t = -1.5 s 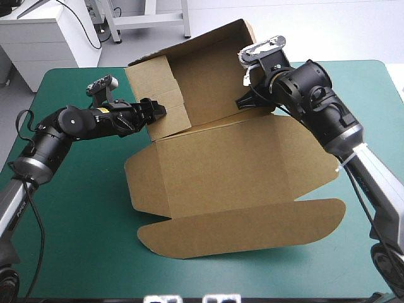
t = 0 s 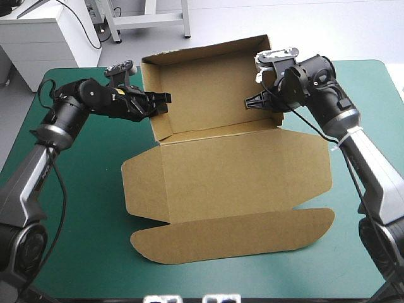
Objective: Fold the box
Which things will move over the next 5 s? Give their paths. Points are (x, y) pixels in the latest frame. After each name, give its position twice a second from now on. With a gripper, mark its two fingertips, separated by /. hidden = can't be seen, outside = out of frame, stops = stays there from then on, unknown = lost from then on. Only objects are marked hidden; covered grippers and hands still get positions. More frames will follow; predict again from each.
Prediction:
brown cardboard box: (223, 159) (222, 171) (222, 182) (221, 190) (220, 191) (220, 191) (215, 188) stops
left gripper: (160, 105)/(158, 107) (163, 114)/(160, 116) (166, 124)/(162, 124) (168, 131)/(164, 131) (168, 132)/(164, 132) (170, 132)/(163, 132) (174, 129)/(155, 129) (173, 121)/(150, 120) (158, 81)/(138, 80) (121, 69)/(111, 68) (94, 119)/(90, 118)
right gripper: (270, 92)/(274, 91) (269, 108)/(273, 107) (267, 124)/(271, 124) (266, 134)/(270, 134) (266, 135)/(270, 135) (264, 136)/(272, 136) (257, 136)/(278, 134) (254, 122)/(279, 120) (254, 109)/(279, 107) (254, 120)/(279, 117) (257, 134)/(276, 132)

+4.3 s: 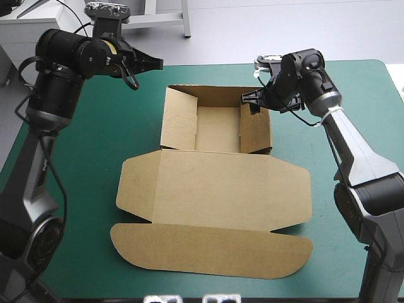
brown cardboard box: (214, 184) (214, 184) (220, 190) (258, 166) (318, 121) (342, 110) (343, 120) (344, 130) (344, 135) stops
left gripper: (137, 56)/(123, 55) (97, 90)/(93, 90) (89, 166)/(87, 165) (86, 198)/(84, 196) (85, 200)/(83, 198) (85, 200)/(83, 198) (86, 200)/(83, 199) (86, 201)/(83, 199) (84, 206)/(82, 204) (82, 215)/(79, 213) (80, 222)/(77, 220)
right gripper: (254, 112)/(280, 109) (254, 132)/(279, 130) (261, 136)/(271, 135) (306, 118)/(309, 118) (377, 85)/(378, 86) outside outside outside outside outside (337, 191)/(341, 189)

